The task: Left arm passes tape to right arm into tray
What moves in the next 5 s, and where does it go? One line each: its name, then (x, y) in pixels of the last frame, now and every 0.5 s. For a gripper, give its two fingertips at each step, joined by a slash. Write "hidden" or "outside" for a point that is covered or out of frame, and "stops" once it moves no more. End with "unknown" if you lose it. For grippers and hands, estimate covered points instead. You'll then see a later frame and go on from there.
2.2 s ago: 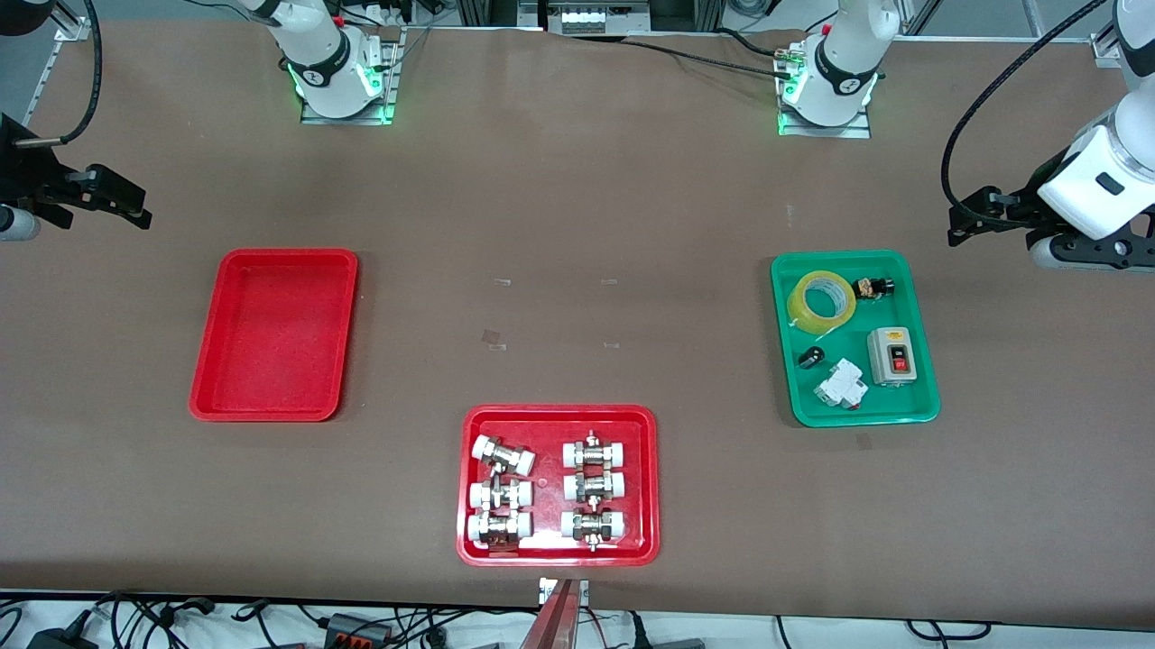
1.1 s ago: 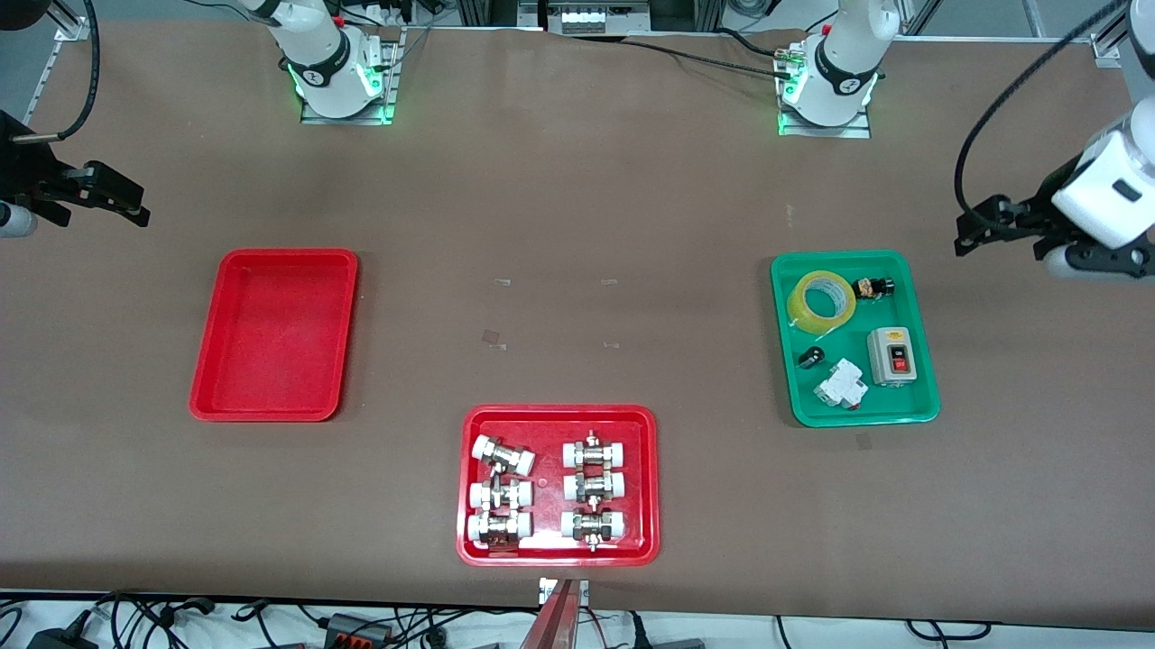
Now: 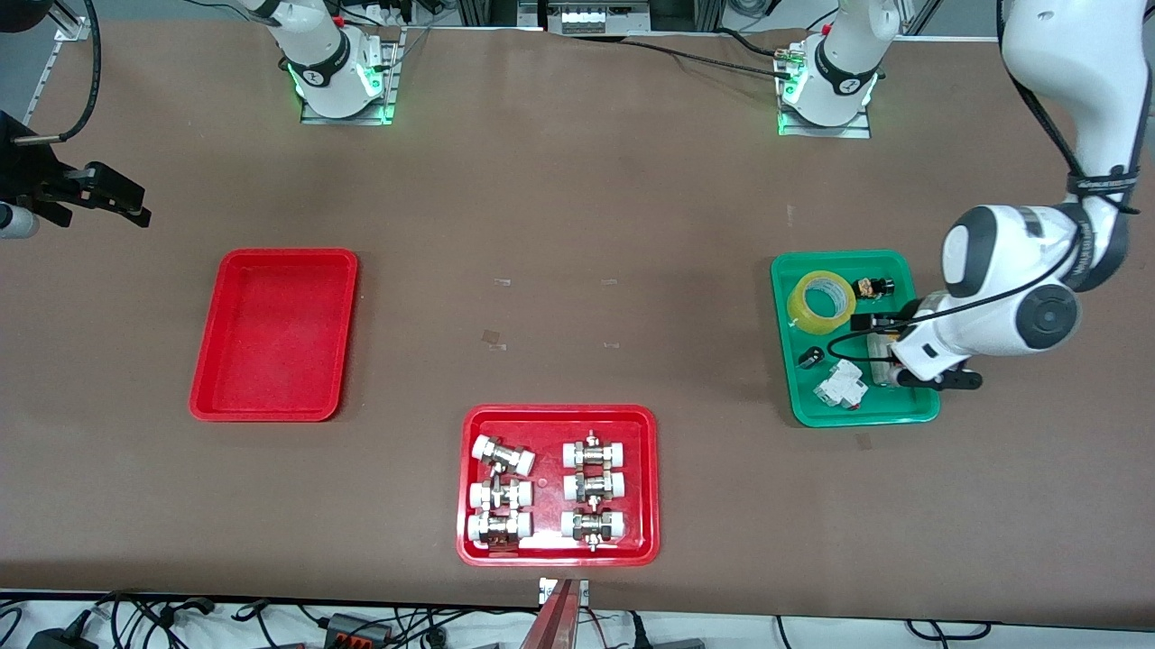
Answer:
yellow tape roll: (821, 303) (821, 303) (821, 303) (821, 303) (821, 304) (821, 307) (819, 310) (725, 298) (630, 316) (557, 338) (514, 337)
robot's left gripper: (855, 324)/(905, 326) (836, 314)/(883, 315) (831, 308)/(877, 309) (830, 306)/(867, 305) (842, 306)/(853, 306) (845, 301)/(856, 301) (848, 309)/(859, 311) (745, 299)/(755, 302) (645, 314)/(654, 315) (574, 336)/(584, 336) (532, 330)/(541, 330)
robot's right gripper: (71, 220)/(144, 221) (72, 221)/(145, 222) (73, 221)/(145, 222) (74, 220)/(146, 220) (75, 218)/(147, 219) (75, 218)/(148, 218) (74, 217)/(147, 218) (73, 217)/(145, 218) (133, 237)/(195, 234) (267, 266)/(313, 258) (364, 308)/(409, 290)

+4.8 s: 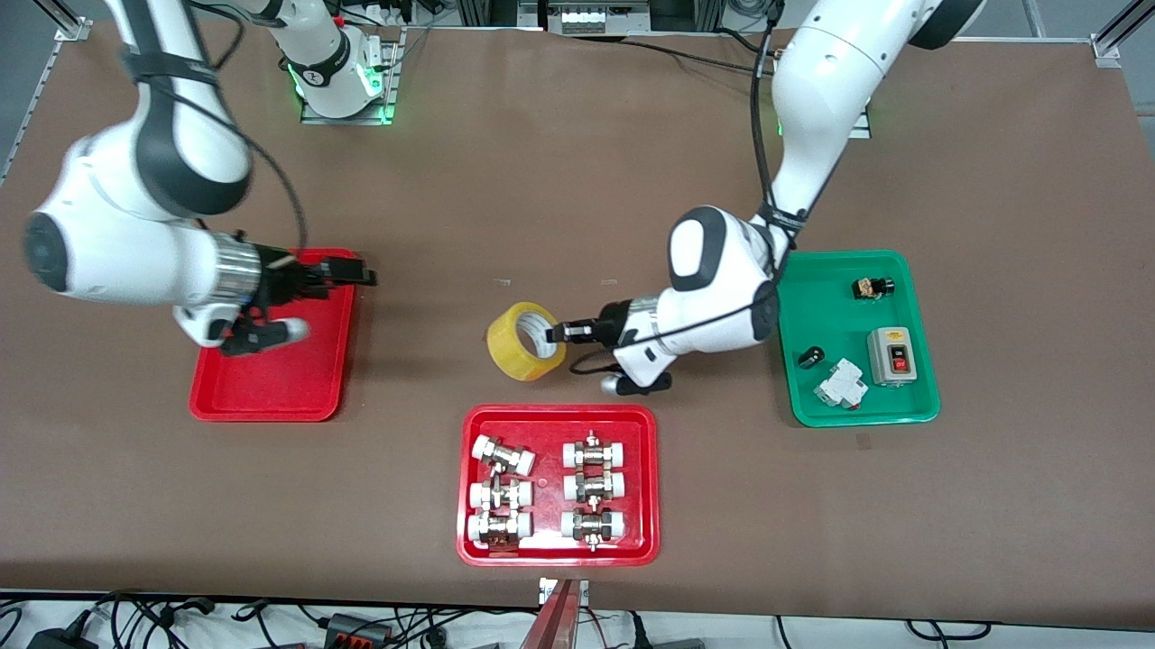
yellow tape roll: (525, 343) (501, 333) (484, 329) (480, 328) (478, 329) (477, 330) (465, 336) (373, 342) (293, 328) (281, 314) (281, 307)
robot's left gripper: (547, 336)/(556, 336) (522, 328)/(531, 327) (503, 322)/(512, 322) (498, 322)/(507, 321) (497, 323)/(506, 322) (497, 324)/(507, 323) (559, 363)/(591, 362) (773, 346)/(824, 357) (909, 264)/(973, 283) (857, 233)/(923, 244) (874, 236)/(942, 244)
robot's right gripper: (326, 292)/(369, 279) (399, 317)/(443, 296) (421, 333)/(460, 309) (428, 340)/(467, 314) (446, 335)/(471, 319) (450, 334)/(471, 319) (445, 337)/(467, 323) (351, 355)/(370, 347) (252, 319)/(262, 319) (261, 314)/(269, 314) (256, 307)/(265, 305)

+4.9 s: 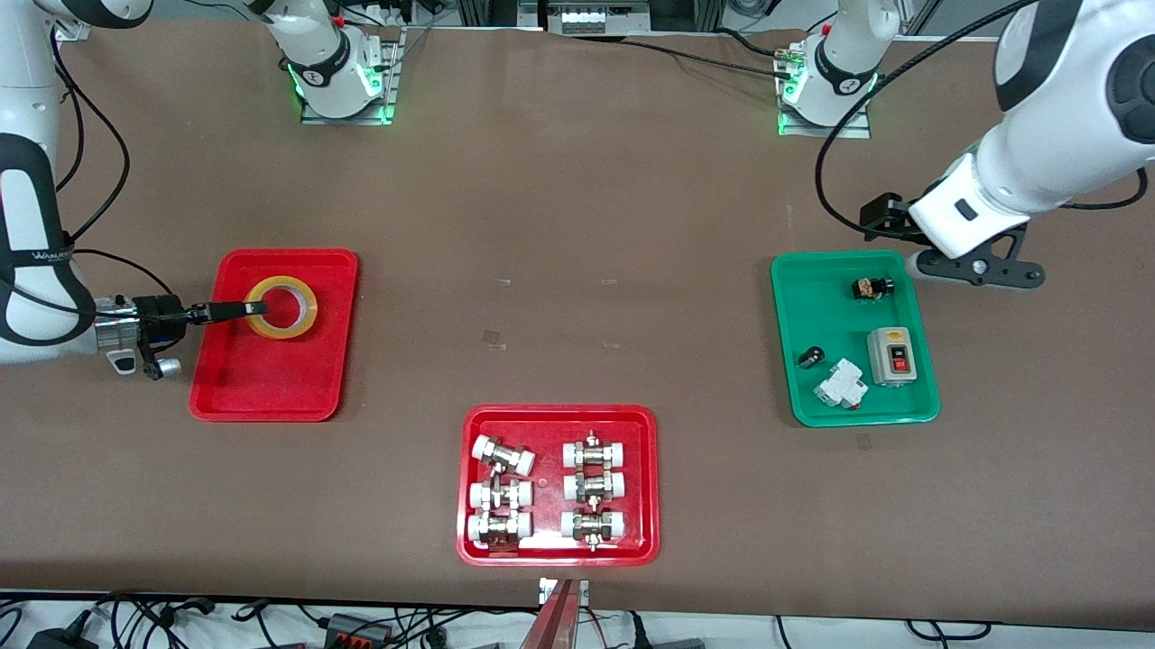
robot's left gripper: (868, 234)/(935, 243) (890, 251)/(959, 250) (904, 236)/(975, 235) (908, 249)/(979, 250) (907, 255)/(978, 258) stops
robot's right gripper: (258, 307)/(266, 306) (255, 309)/(270, 305) (268, 316)/(289, 309) (234, 318)/(261, 309) (206, 332)/(240, 318) (133, 320)/(193, 311) (70, 289)/(141, 284) (45, 287)/(121, 290) (45, 274)/(122, 277) (77, 227)/(149, 230) (78, 226)/(150, 228)

